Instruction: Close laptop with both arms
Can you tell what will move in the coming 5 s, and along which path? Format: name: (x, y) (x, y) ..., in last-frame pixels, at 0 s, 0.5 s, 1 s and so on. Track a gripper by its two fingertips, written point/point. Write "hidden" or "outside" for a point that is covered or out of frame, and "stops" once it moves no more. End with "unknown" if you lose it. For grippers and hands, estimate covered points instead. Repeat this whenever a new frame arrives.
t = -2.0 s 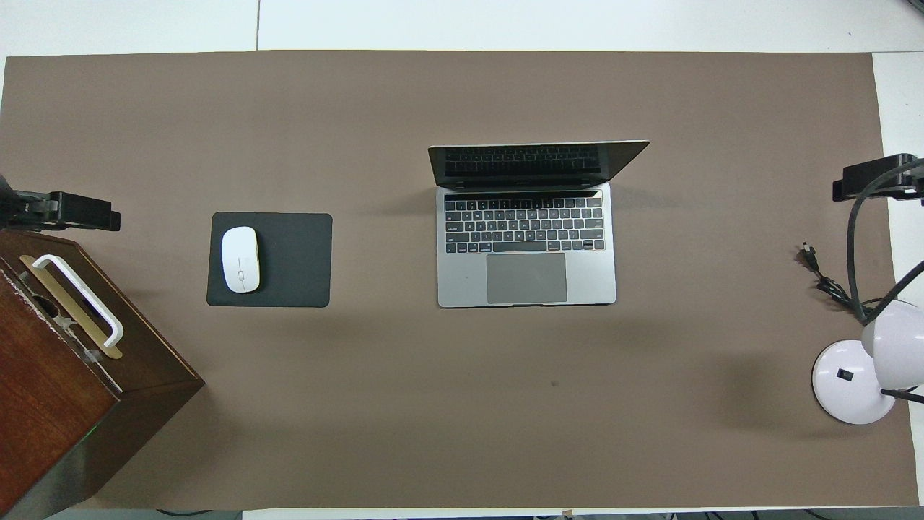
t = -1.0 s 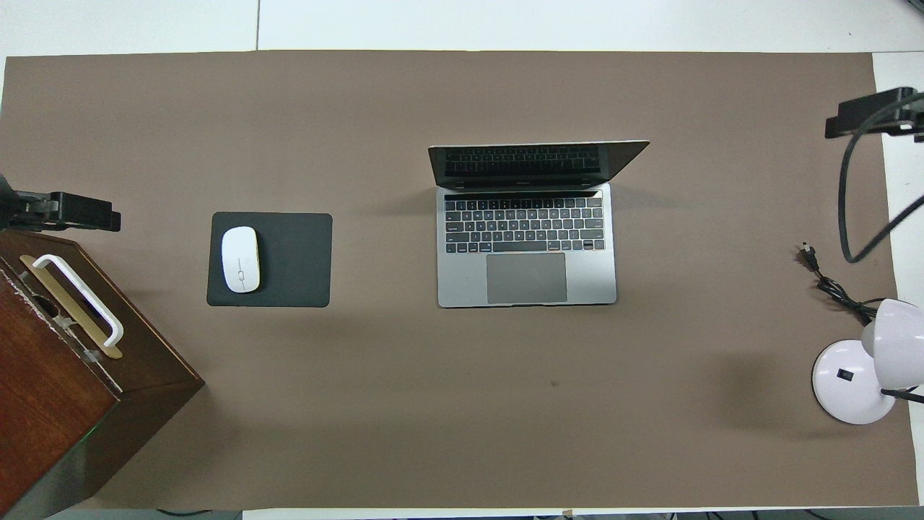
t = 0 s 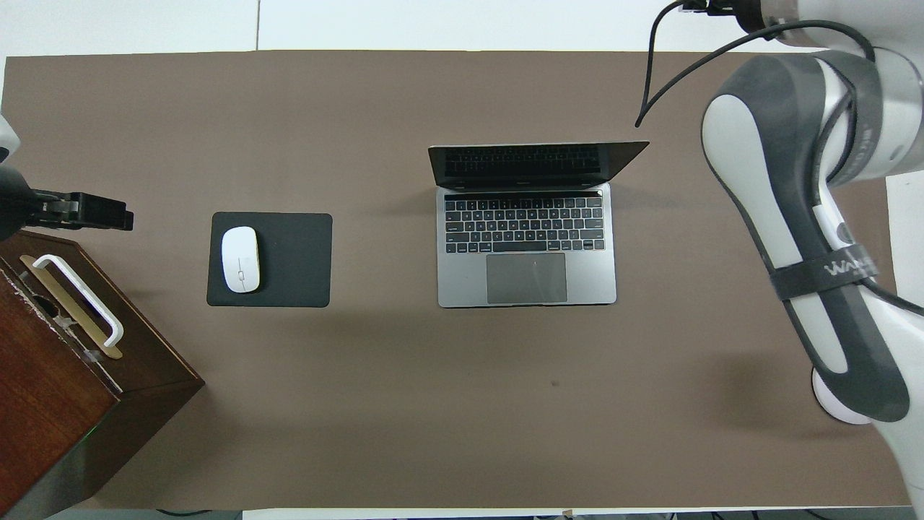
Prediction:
robot's left gripper: (123, 219)/(55, 220) (100, 209)/(92, 209) (178, 212)/(178, 212) (265, 236)/(264, 236) (312, 243)/(311, 242) (366, 251)/(365, 250) (408, 256)/(407, 256) (432, 257)/(431, 257) (443, 268)/(443, 268) (448, 274)/(447, 273) (450, 278)/(450, 277)
robot's right gripper: outside (661, 6)/(660, 6) (609, 14)/(609, 14) (575, 69)/(574, 69) (568, 105)/(567, 105) (558, 126)/(558, 126) (555, 134)/(554, 134) (572, 142)/(571, 142) (598, 148)/(597, 148) stops

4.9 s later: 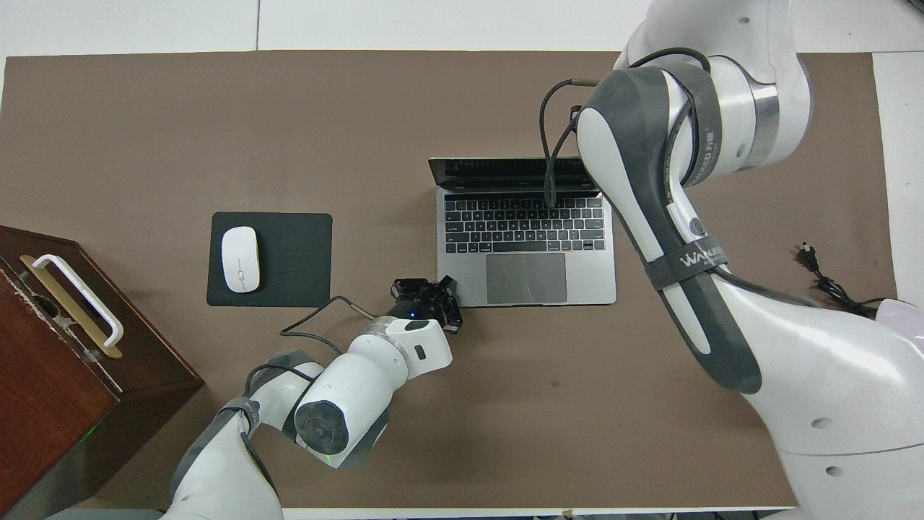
robot's left gripper: (450, 277)/(449, 277) (451, 279)/(450, 279) (450, 281)/(449, 281) (450, 282)/(449, 281) (450, 282)/(449, 282) (449, 282)/(449, 282) (449, 282)/(449, 282) (449, 282)/(449, 282) (449, 282)/(448, 282) (433, 289)/(433, 289) (378, 309)/(378, 309)
robot's right gripper: (598, 149)/(597, 149) (601, 162)/(600, 162) (594, 186)/(593, 186) (565, 209)/(564, 208) (542, 230)/(541, 230) (542, 234)/(541, 234) (548, 217)/(547, 217) (612, 141)/(611, 140) (737, 99)/(737, 99) (837, 187)/(826, 186) (906, 181)/(828, 178)

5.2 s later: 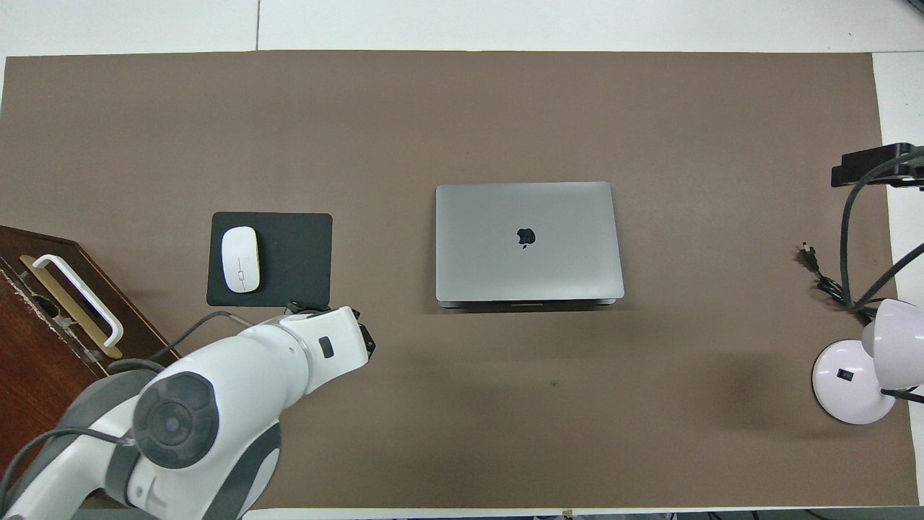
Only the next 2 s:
robot's left gripper: (352, 313)/(352, 313) (277, 302)/(262, 296) (205, 281)/(138, 269) (116, 244)/(40, 241) (94, 215)/(17, 213)
robot's right gripper: (921, 178)/(838, 175) outside/(845, 175) outside/(853, 179) outside/(852, 184) outside/(850, 193)

